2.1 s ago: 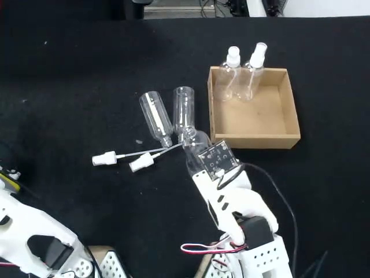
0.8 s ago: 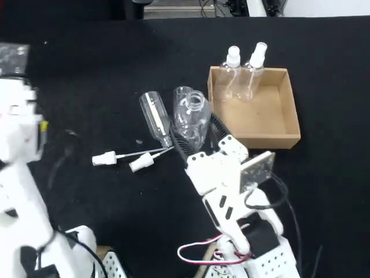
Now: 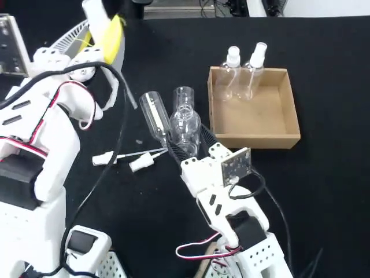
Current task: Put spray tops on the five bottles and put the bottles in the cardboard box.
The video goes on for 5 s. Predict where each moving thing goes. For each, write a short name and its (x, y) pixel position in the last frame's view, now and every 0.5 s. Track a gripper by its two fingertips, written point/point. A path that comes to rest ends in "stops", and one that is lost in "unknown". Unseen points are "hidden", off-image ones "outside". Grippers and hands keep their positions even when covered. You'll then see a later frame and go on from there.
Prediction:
clear plastic bottle: (186, 131) (186, 132) (186, 132) (186, 132) (186, 132) (186, 132) (186, 132) (186, 133) (206, 138) (255, 108) (339, 129)
white spray top: (102, 31) (127, 36) (132, 24) (173, 32) (175, 34) (177, 52) (182, 81) (187, 110) (202, 108) (256, 69) (358, 100)
left gripper: (94, 19)/(118, 16) (119, 23)/(144, 22) (121, 10)/(149, 10) (165, 20)/(193, 21) (166, 20)/(194, 25) (171, 38)/(195, 45) (151, 51)/(182, 58) (132, 63)/(169, 71) (92, 109)/(105, 107) (97, 127)/(112, 125) (103, 138)/(119, 136)
right gripper: (166, 135)/(200, 123) (166, 136)/(200, 124) (166, 136)/(200, 124) (166, 136)/(200, 124) (166, 136)/(200, 124) (166, 136)/(200, 124) (166, 136)/(200, 124) (166, 136)/(200, 124) (187, 138)/(221, 123) (236, 108)/(273, 104) (319, 127)/(348, 138)

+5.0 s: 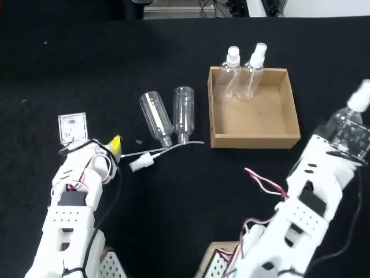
clear plastic bottle: (339, 129) (349, 134) (358, 139) (365, 142) (367, 144) (367, 146) (366, 148) hidden hidden (361, 150) hidden
right gripper: (319, 127)/(348, 138) (334, 131)/(356, 144) (348, 134)/(364, 150) (359, 136)/(369, 154) (361, 136)/(369, 155) (361, 138)/(369, 156) (358, 140)/(369, 158) outside outside (349, 143)/(369, 161) outside

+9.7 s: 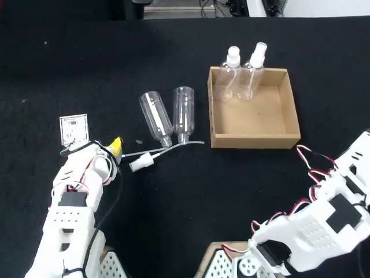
clear plastic bottle: hidden hidden (326, 101) (279, 88) (278, 86) (277, 81) (276, 82) stops
white spray top: hidden hidden (340, 79) (290, 65) (288, 63) (292, 61) (290, 64) stops
right gripper: outside outside (315, 94)/(338, 105) (268, 86)/(292, 91) (267, 84)/(290, 90) (266, 80)/(288, 87) (264, 83)/(287, 89) (258, 81)/(287, 88) stops

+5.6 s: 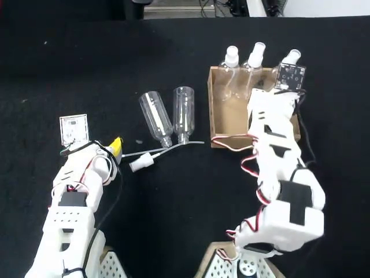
right gripper: (260, 82)/(287, 90) (262, 91)/(289, 99) (265, 98)/(292, 104) (269, 101)/(291, 106) (268, 100)/(290, 105) (267, 99)/(289, 104) (266, 100)/(289, 105) (257, 104)/(283, 108) (245, 105)/(273, 107) (235, 104)/(264, 103) (225, 103)/(255, 100)

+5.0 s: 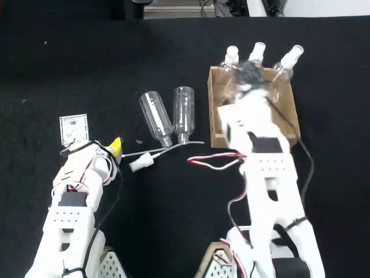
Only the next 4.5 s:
clear plastic bottle: (157, 118) (157, 118) (157, 118) (154, 120) (173, 116) (193, 167) (199, 194) (200, 191) (201, 187) (206, 181)
left gripper: (103, 140)/(119, 137) (86, 139)/(102, 132) stops
right gripper: (225, 103)/(255, 100) (151, 108)/(179, 96) (140, 111)/(168, 99) (141, 119)/(163, 109) (159, 110)/(182, 100) (182, 171)/(198, 154) (194, 204)/(203, 184) (196, 202)/(204, 181) (200, 199)/(208, 177) (211, 193)/(214, 170)

